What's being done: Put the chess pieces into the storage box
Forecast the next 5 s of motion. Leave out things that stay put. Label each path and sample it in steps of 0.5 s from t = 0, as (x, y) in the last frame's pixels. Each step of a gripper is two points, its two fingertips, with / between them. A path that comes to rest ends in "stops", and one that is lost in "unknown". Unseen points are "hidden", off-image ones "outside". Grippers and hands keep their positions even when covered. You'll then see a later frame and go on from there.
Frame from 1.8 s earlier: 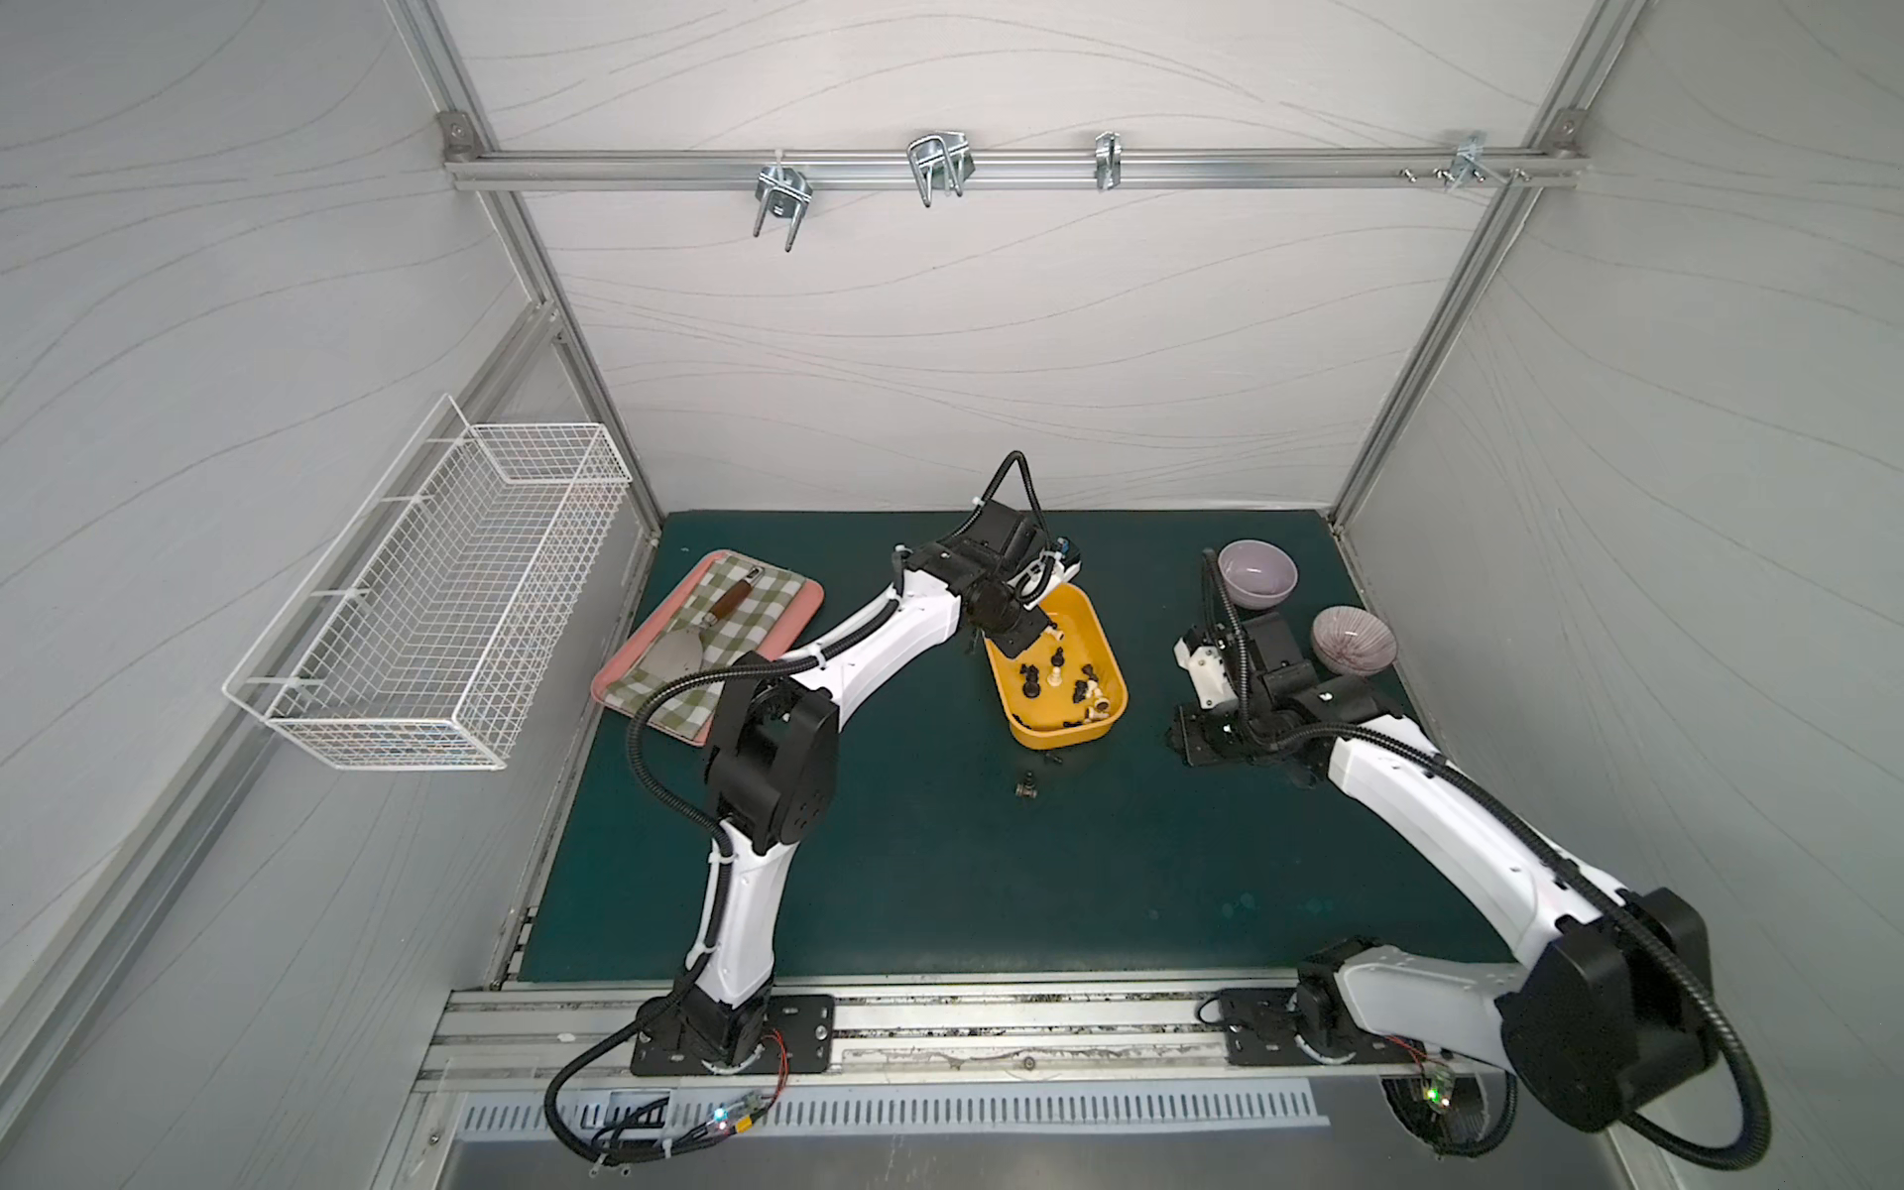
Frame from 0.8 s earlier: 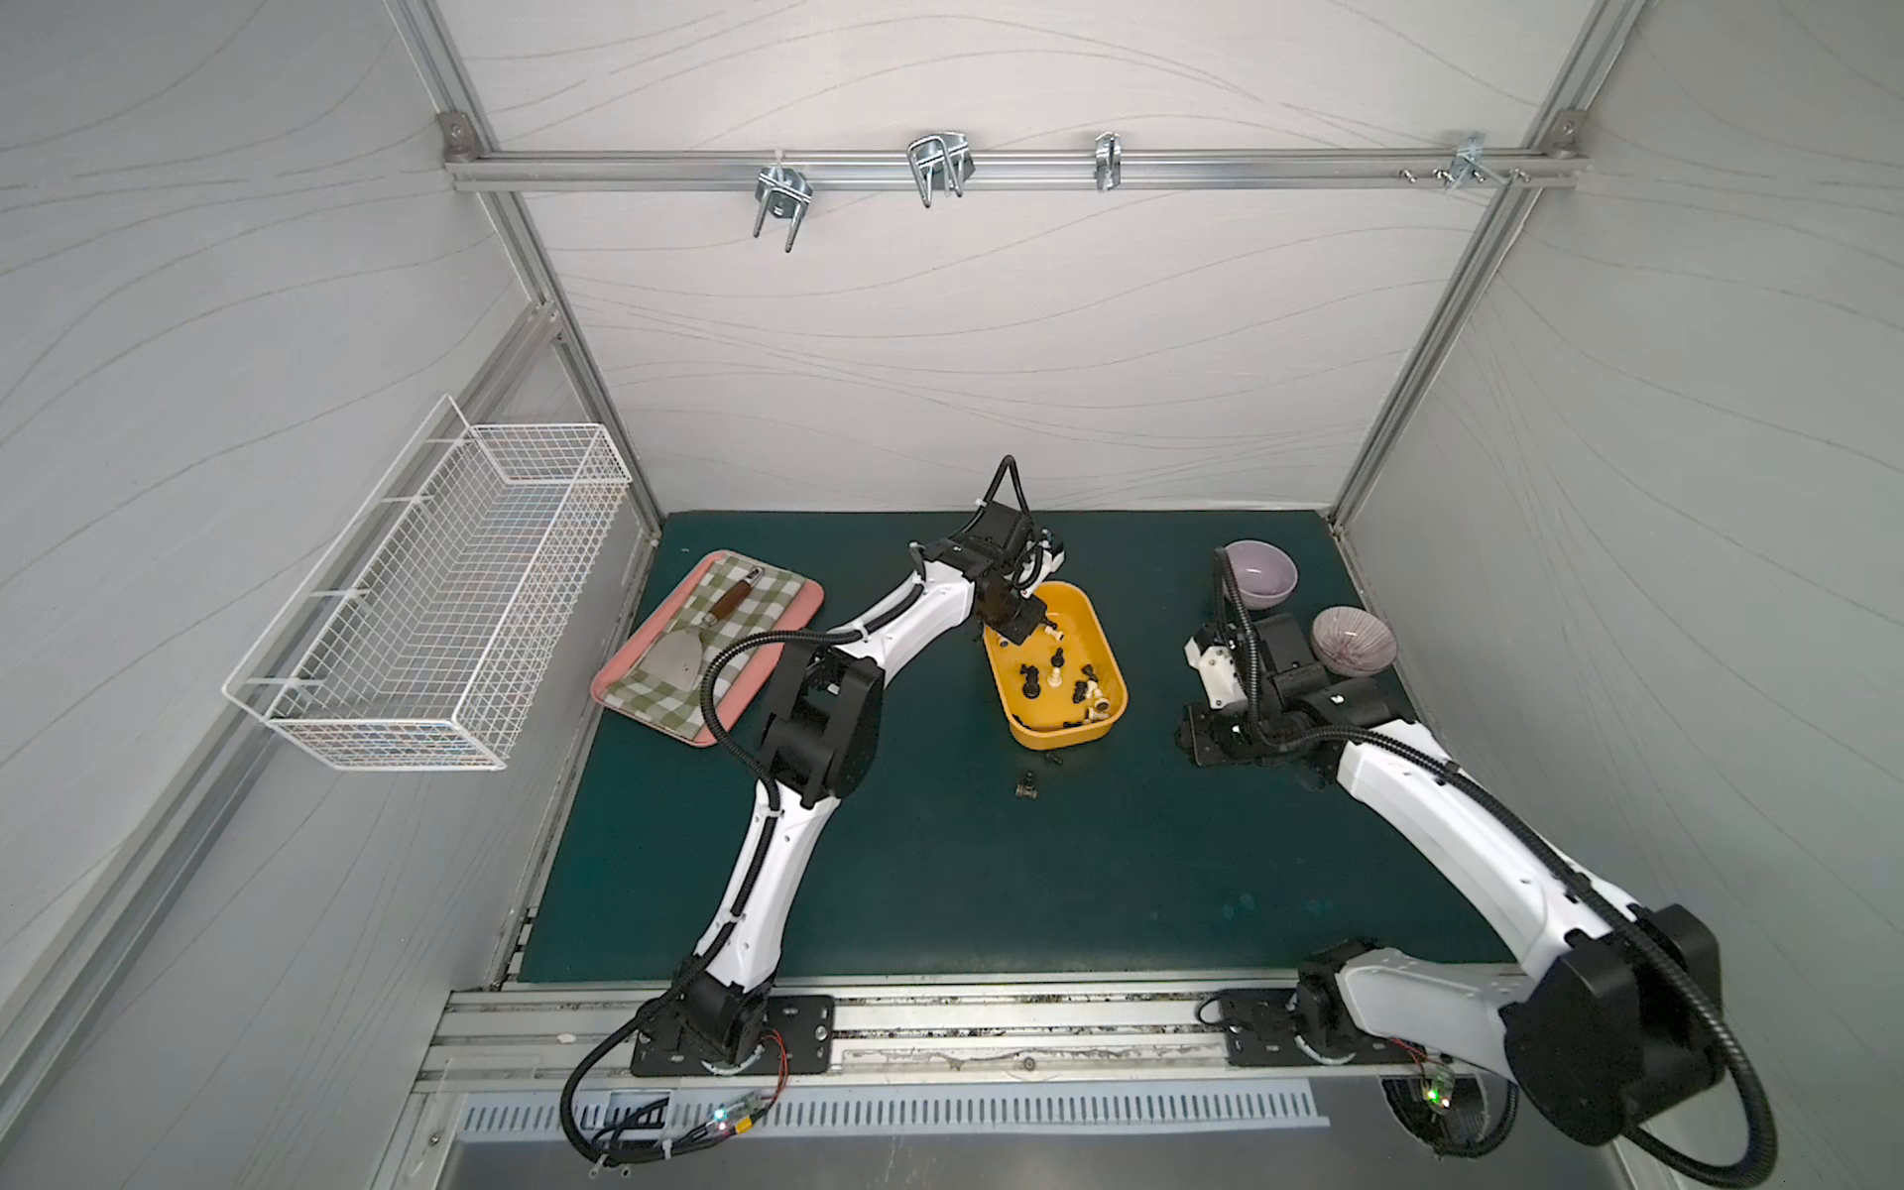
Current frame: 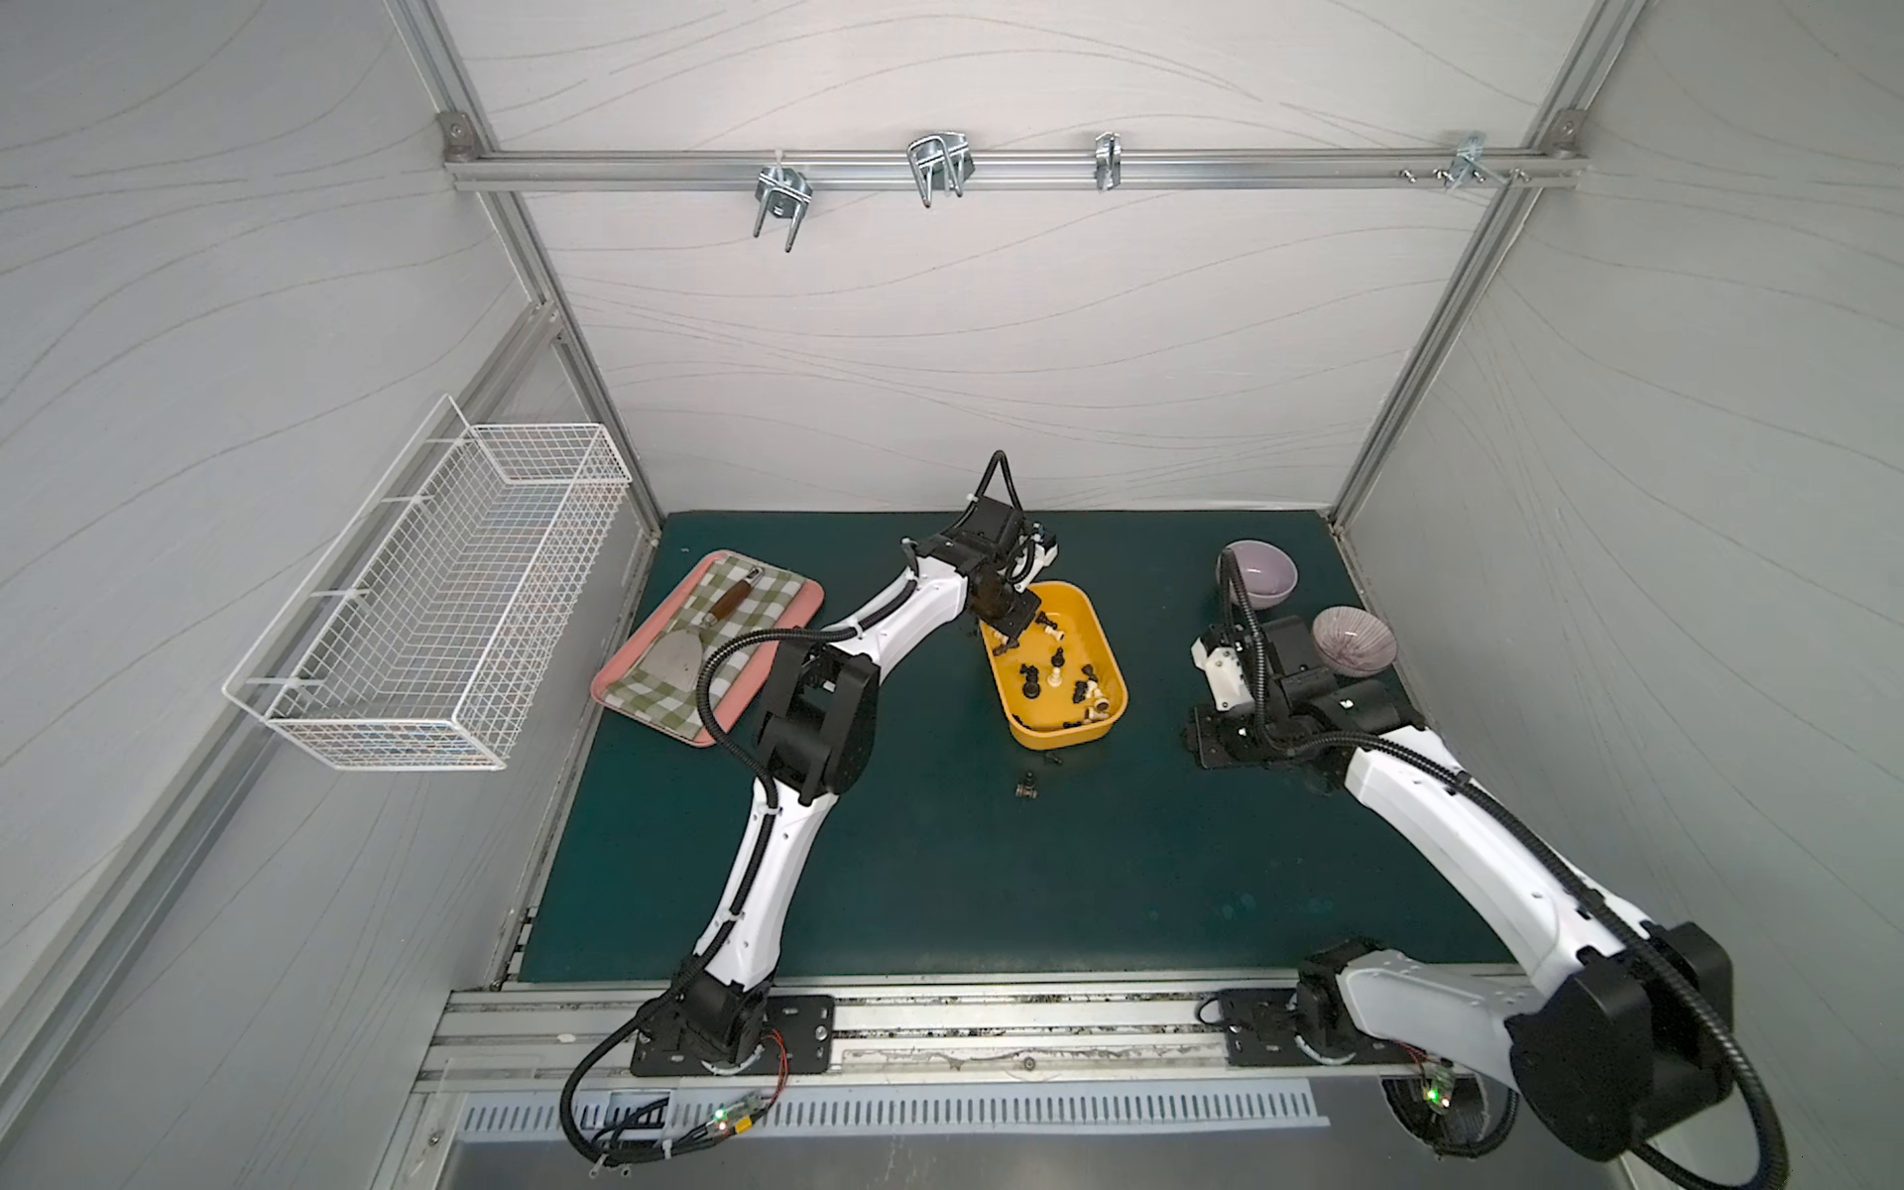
brown chess pawn: (1026, 782) (1026, 782) (1026, 782) (1026, 782) (1026, 782) hidden hidden hidden hidden (1017, 809) (1035, 830)
left gripper: (994, 628)/(1014, 640) (967, 621)/(988, 631) (937, 632)/(955, 634) (897, 712)/(902, 687) (881, 762)/(885, 734) (879, 775)/(885, 745) stops
right gripper: (1193, 759)/(1187, 732) (1188, 762)/(1182, 735) (1170, 771)/(1162, 744) (1097, 801)/(1079, 774) (1044, 811)/(1027, 784) (1028, 811)/(1014, 784) (1025, 806)/(1016, 785) (1023, 799)/(1017, 788) (1023, 795)/(1017, 784) (1023, 791)/(1017, 779) (1057, 768)/(1054, 756)

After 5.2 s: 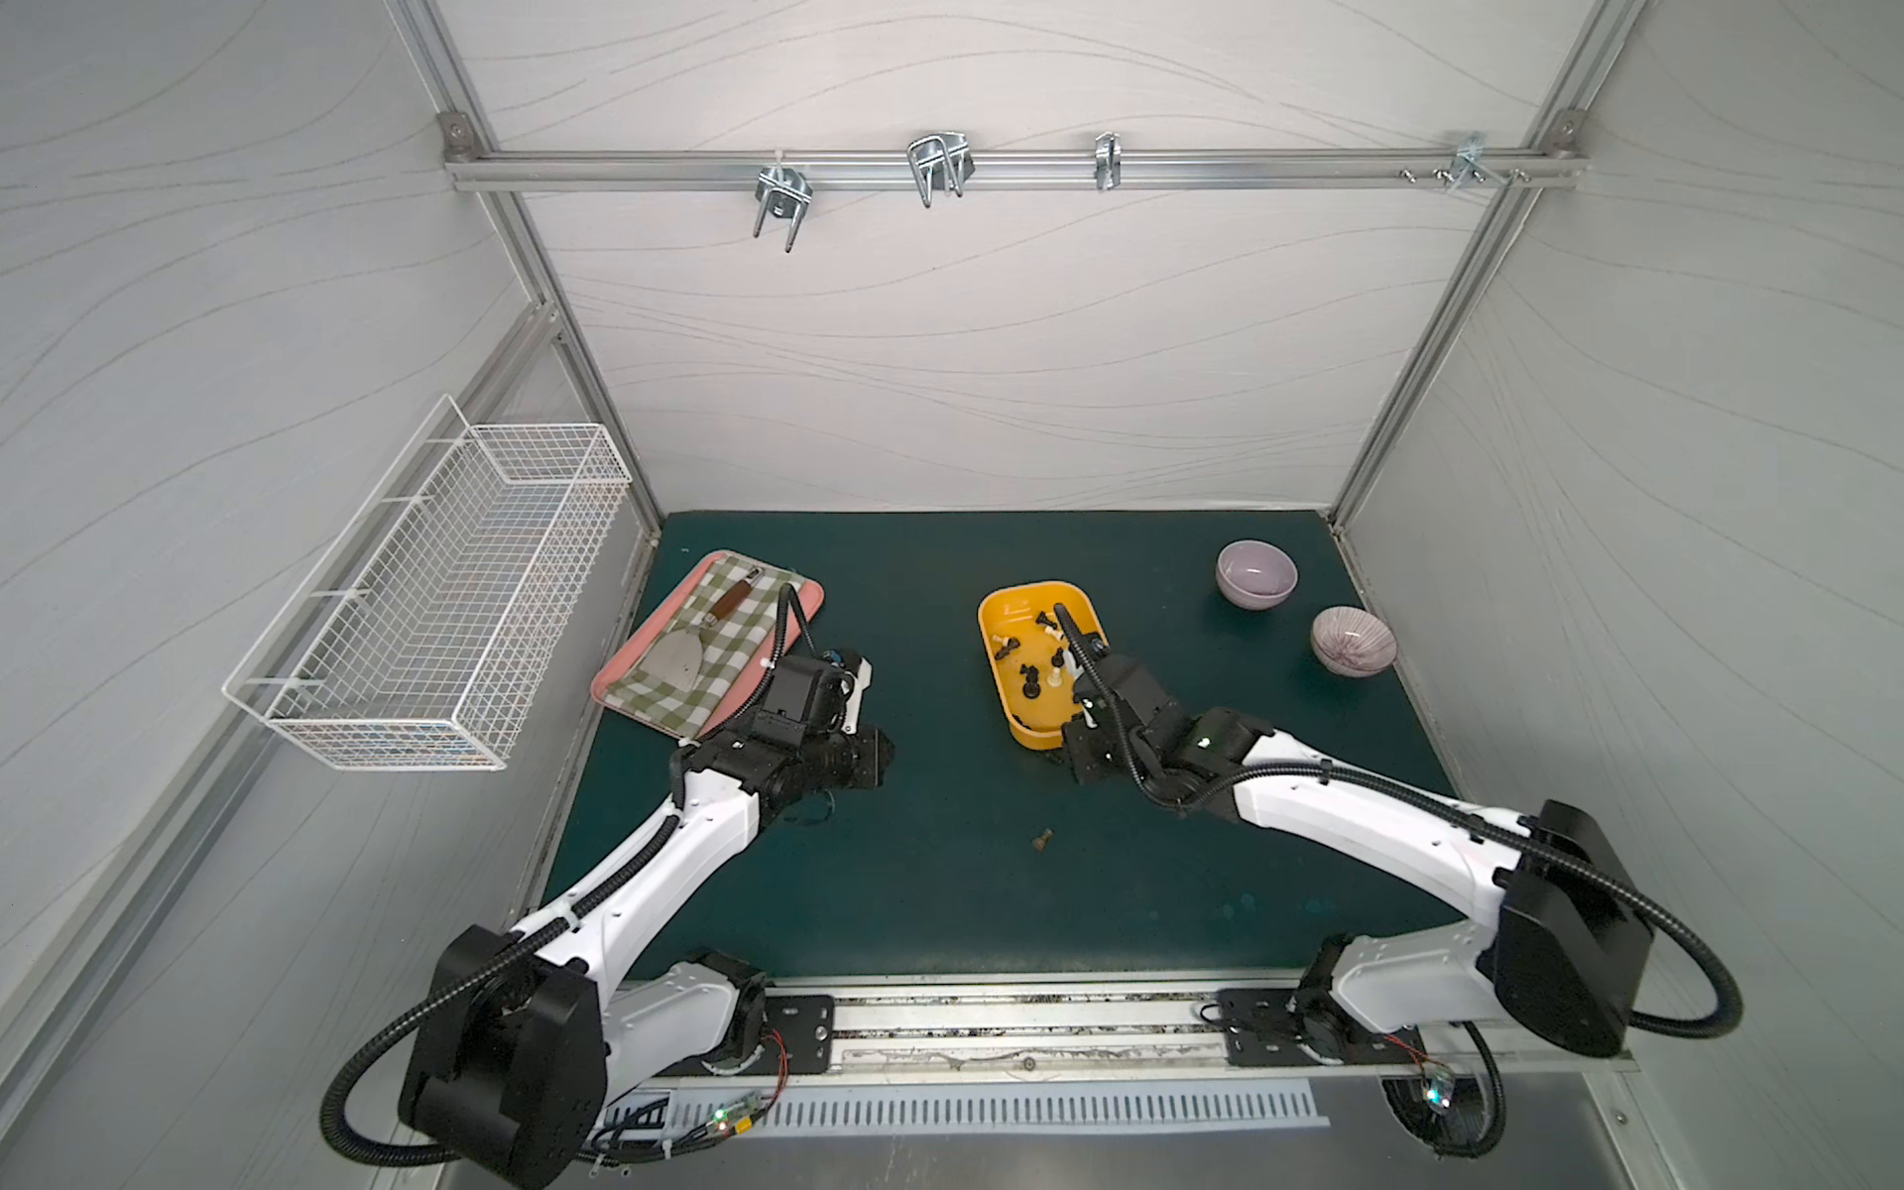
left gripper: (884, 779)/(890, 750) (885, 781)/(891, 751) (887, 782)/(893, 753) (889, 782)/(895, 753) (890, 782)/(895, 753) (890, 782)/(895, 753) (891, 784)/(897, 754) (912, 797)/(921, 770) (965, 820)/(981, 796) (1015, 833)/(1033, 809) (1044, 851)/(1065, 827)
right gripper: (1071, 759)/(1068, 747) (1066, 704)/(1063, 692) (1062, 660)/(1059, 649) (1062, 660)/(1059, 649) (1062, 660)/(1059, 649) (1064, 663)/(1057, 641) (1099, 648)/(1090, 624) (1142, 664)/(1136, 639) (1182, 725)/(1179, 699) (1203, 758)/(1200, 731) (1205, 765)/(1202, 735)

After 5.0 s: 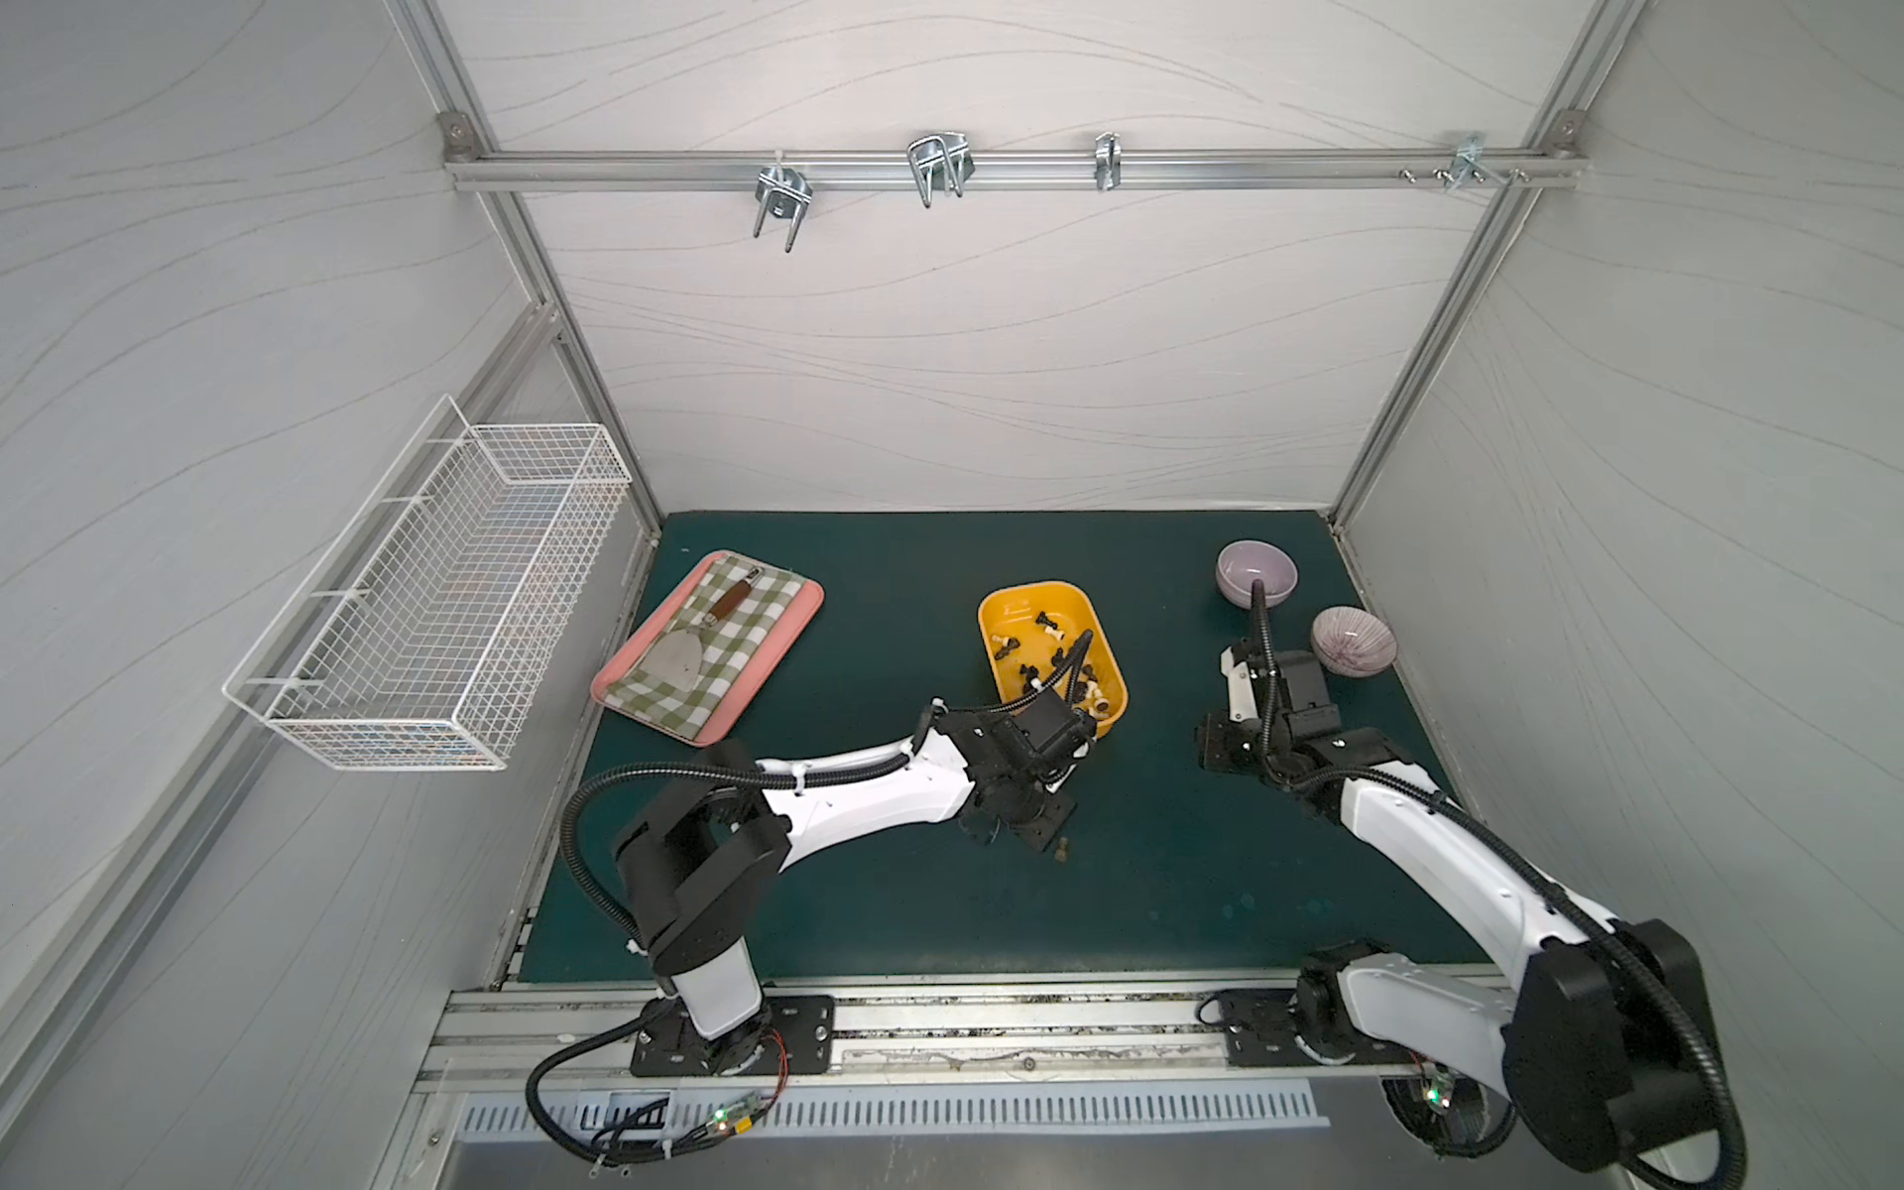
left gripper: (1044, 851)/(1065, 827) (1059, 857)/(1083, 839) (1056, 863)/(1080, 848) (1062, 860)/(1074, 851) (1064, 860)/(1074, 853) (1070, 851)/(1079, 845) (1073, 796)/(1082, 790) (1060, 701)/(1069, 696) (1046, 644)/(1057, 641) (1036, 639)/(1051, 638) (1027, 635)/(1047, 635)

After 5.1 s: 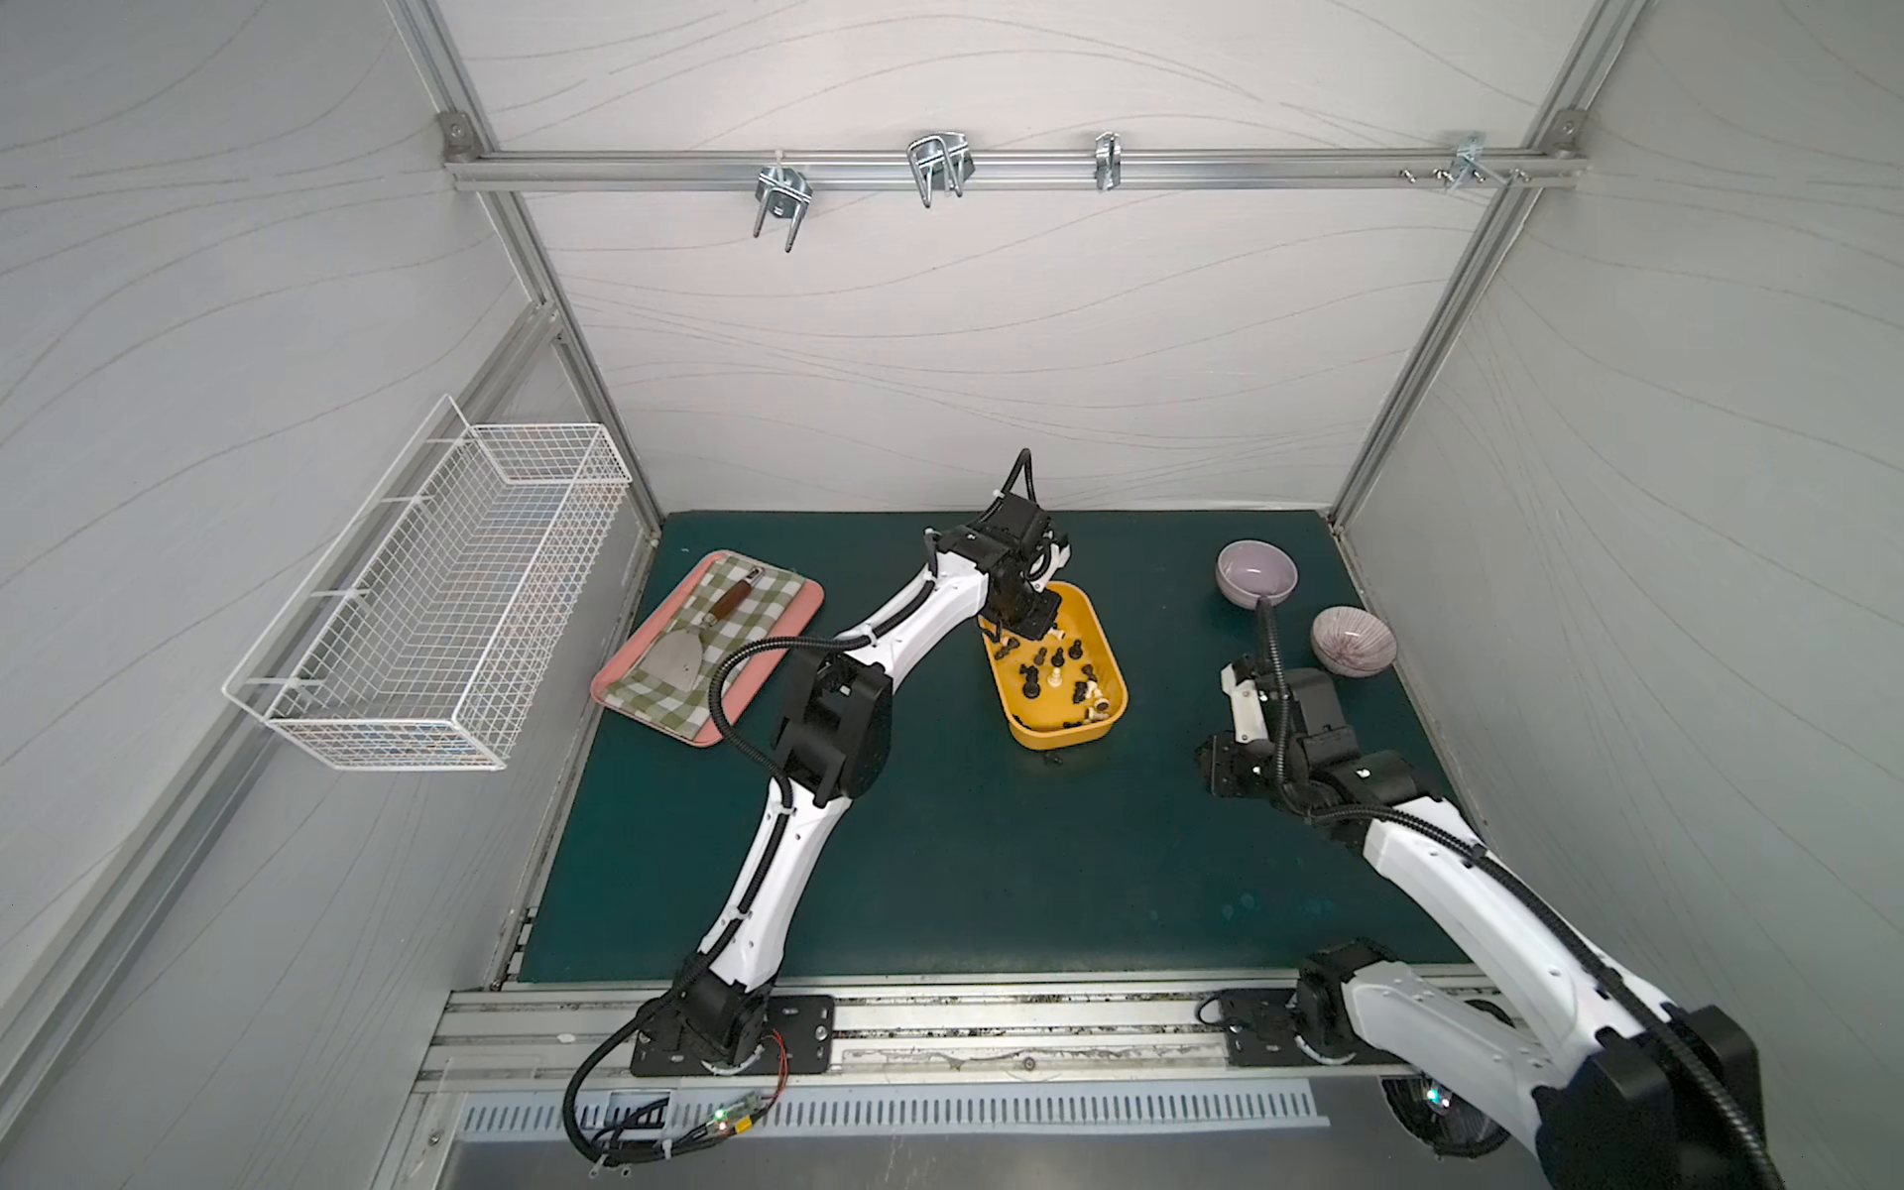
black chess piece: (1053, 759) (1053, 759) (1053, 759) (1053, 759) (1053, 759) (1047, 759) (1039, 759) (1047, 765) (1072, 700) (1056, 630) (1031, 604)
left gripper: (1026, 634)/(1047, 634) (961, 628)/(982, 619) (916, 705)/(928, 681) (905, 752)/(914, 726) (904, 758)/(913, 732) (906, 761)/(915, 734) (907, 764)/(916, 738) (907, 765)/(916, 738) (907, 767)/(916, 740) stops
right gripper: (1205, 785)/(1202, 756) (1131, 800)/(1122, 773) (1098, 800)/(1086, 773) (1078, 795)/(1066, 768) (1063, 789)/(1057, 759) (1049, 776)/(1050, 757) (1036, 765)/(1042, 756) (1044, 771)/(1050, 762) (1071, 706)/(1072, 695) (1056, 636)/(1058, 624) (1029, 610)/(1032, 598)

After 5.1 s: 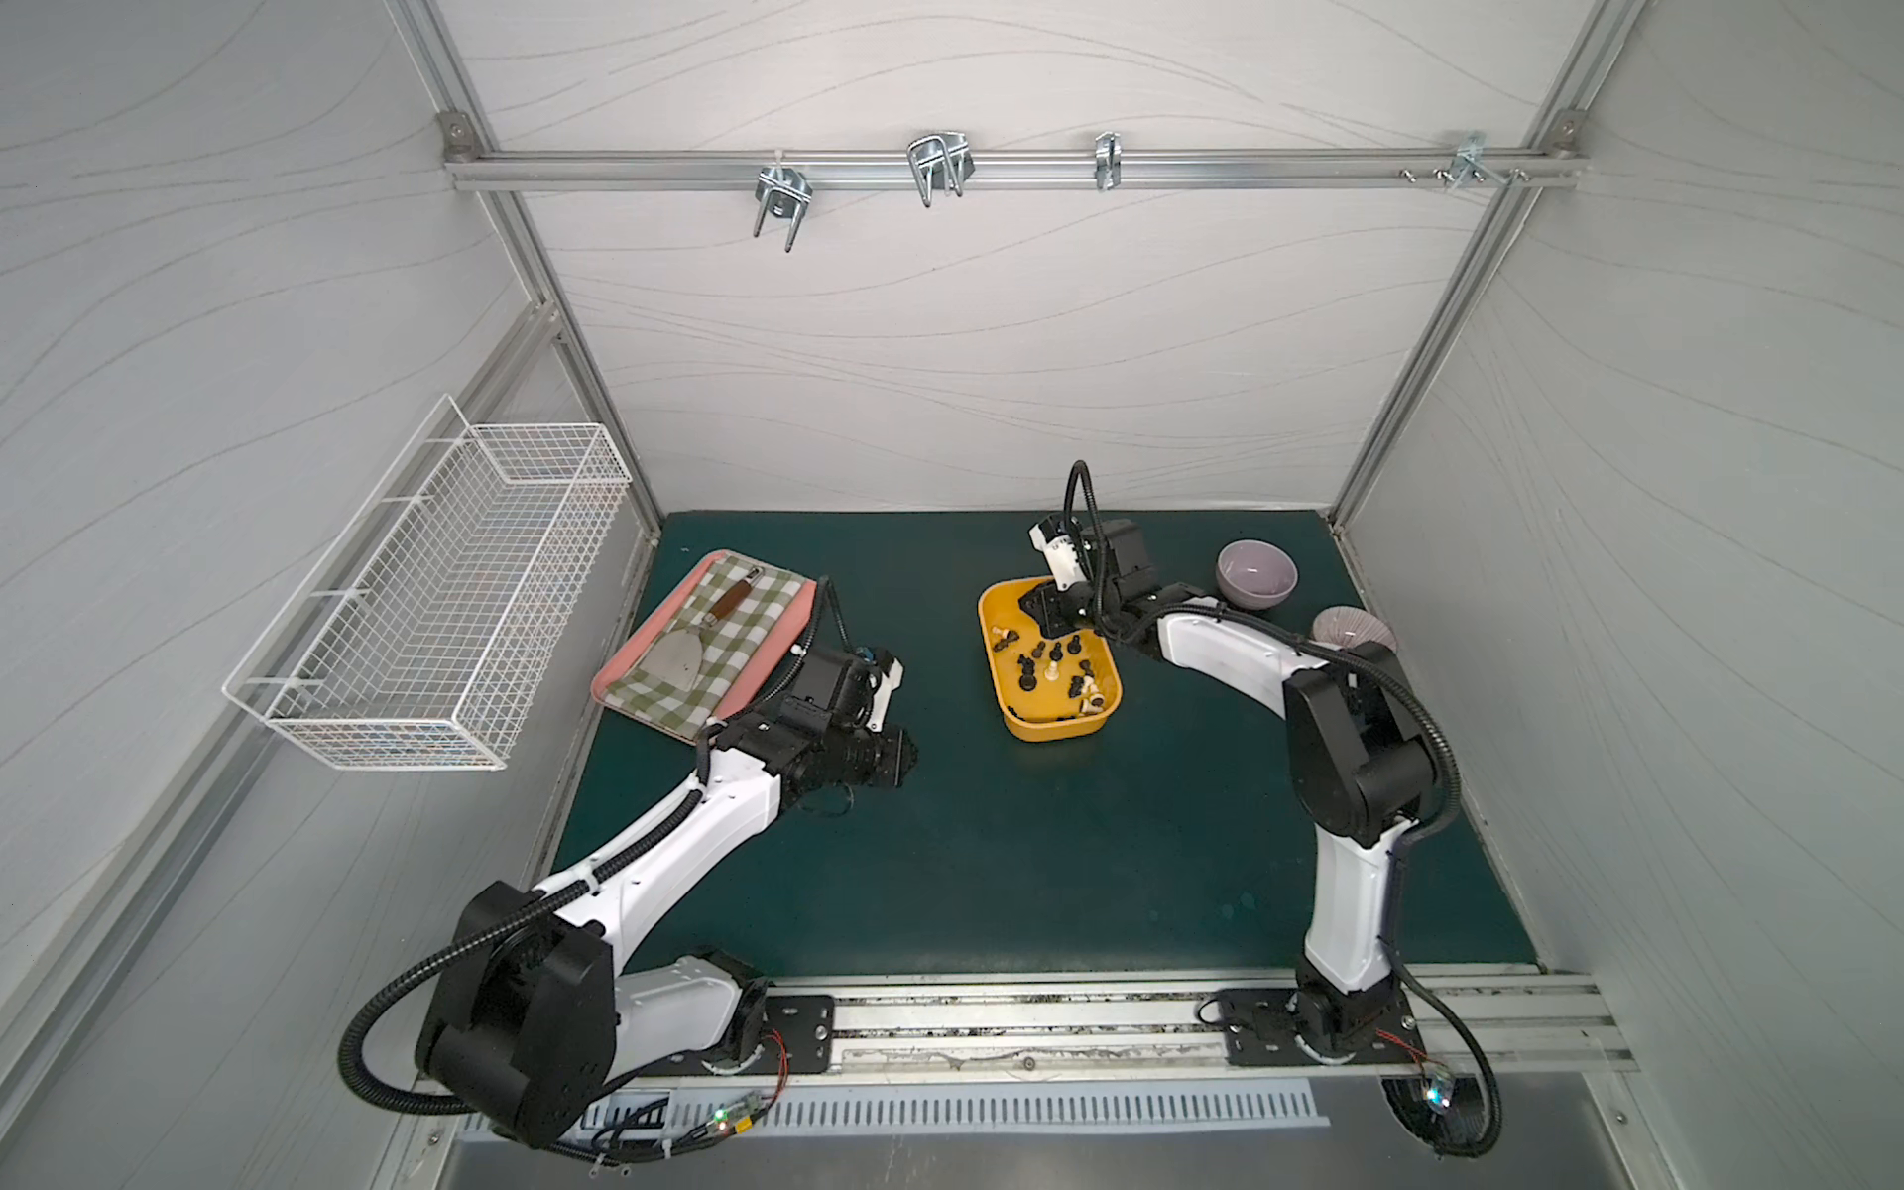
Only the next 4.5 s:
left gripper: (904, 782)/(913, 756) (904, 784)/(913, 757) (904, 785)/(913, 758) (904, 785)/(913, 759) (902, 785)/(911, 759) (875, 762)/(884, 732) (832, 753)/(839, 724) (788, 744)/(794, 717) (803, 727)/(807, 700) (812, 717)/(815, 690)
right gripper: (1023, 607)/(1026, 595) (1022, 604)/(1023, 591) (1021, 602)/(1019, 588) (1023, 604)/(1015, 583) (1050, 591)/(1041, 570) (1148, 580)/(1139, 556) (1183, 659)/(1177, 632) (1217, 738)/(1214, 708) (1211, 719)/(1210, 691) (1208, 708)/(1208, 681)

